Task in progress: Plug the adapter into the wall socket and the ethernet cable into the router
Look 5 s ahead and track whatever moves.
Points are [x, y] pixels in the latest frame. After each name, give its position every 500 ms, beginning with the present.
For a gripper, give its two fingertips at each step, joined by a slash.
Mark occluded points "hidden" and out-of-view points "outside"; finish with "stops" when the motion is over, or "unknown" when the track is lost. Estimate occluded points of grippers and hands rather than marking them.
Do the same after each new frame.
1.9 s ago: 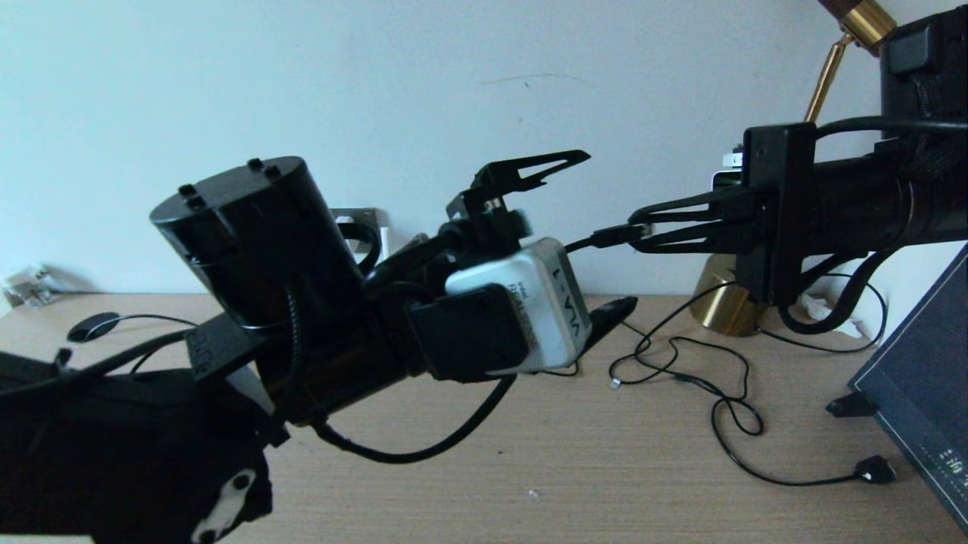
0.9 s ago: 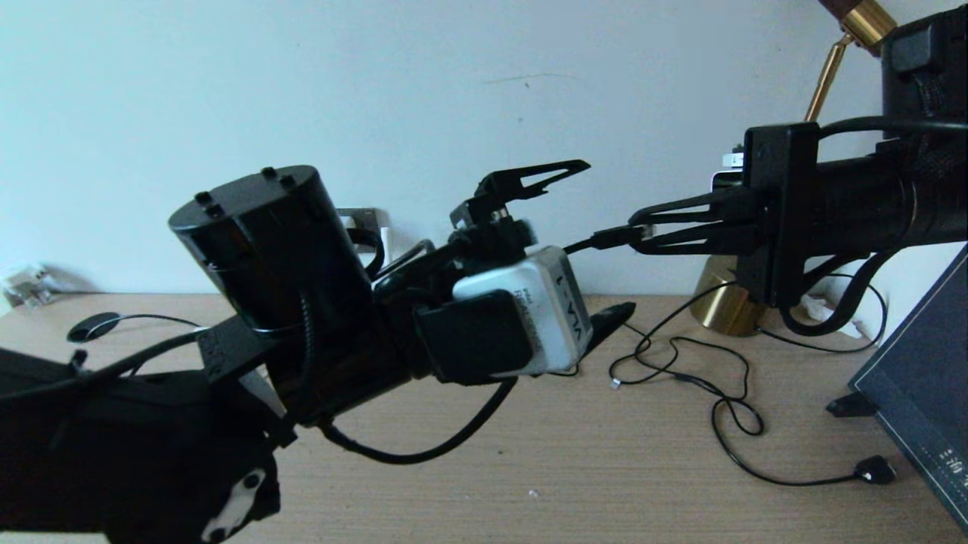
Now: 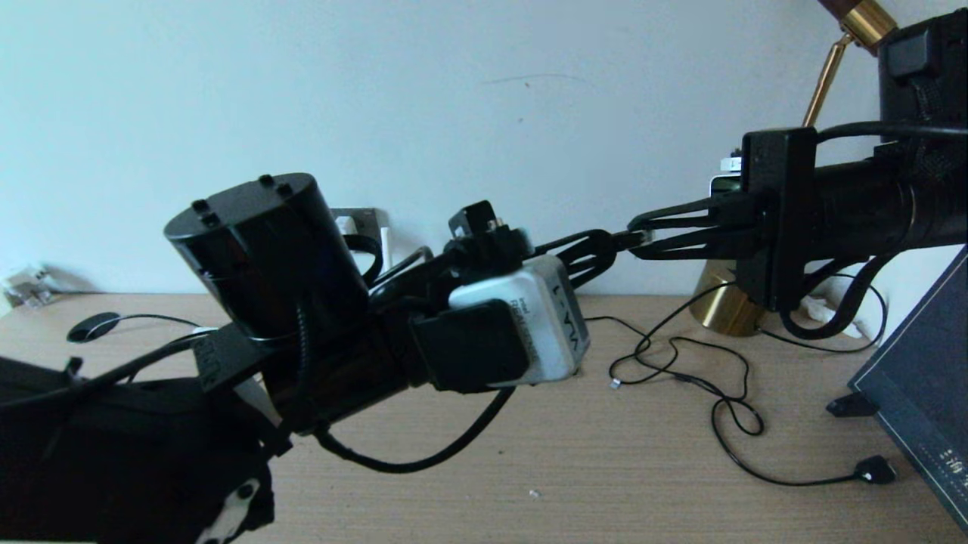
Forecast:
black ethernet cable: [345, 319] [340, 327] [292, 345] [229, 370] [205, 399] [202, 412] [202, 412] [205, 404] [206, 398] stops
robot's left gripper: [611, 241]/[613, 248] [609, 247]/[611, 254] [518, 292]/[521, 297] [343, 290]/[346, 291] [295, 347]/[298, 347] [287, 371]/[290, 371] [295, 381]/[299, 381] [309, 370]/[312, 370] [317, 365]/[320, 365] [313, 355]/[316, 355] [314, 356]/[317, 356]
robot's right gripper: [639, 221]/[639, 231] [639, 210]/[640, 239] [654, 199]/[657, 291] [712, 370]/[766, 393] [917, 497]/outside outside outside outside stops

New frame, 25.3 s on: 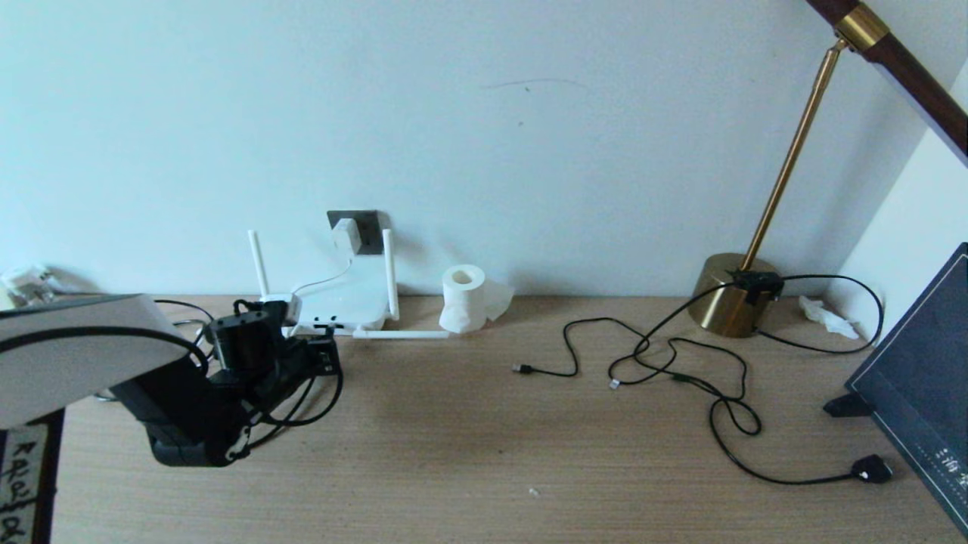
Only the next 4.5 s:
robot's left gripper: [327, 336]/[330, 337] [327, 338]/[330, 338] [327, 339]/[329, 339] [327, 341]/[329, 341] [325, 341]/[328, 341] [323, 350]/[326, 350] [316, 378]/[319, 378] [315, 359]/[318, 359] [319, 354]/[322, 354] [320, 347]/[323, 347]

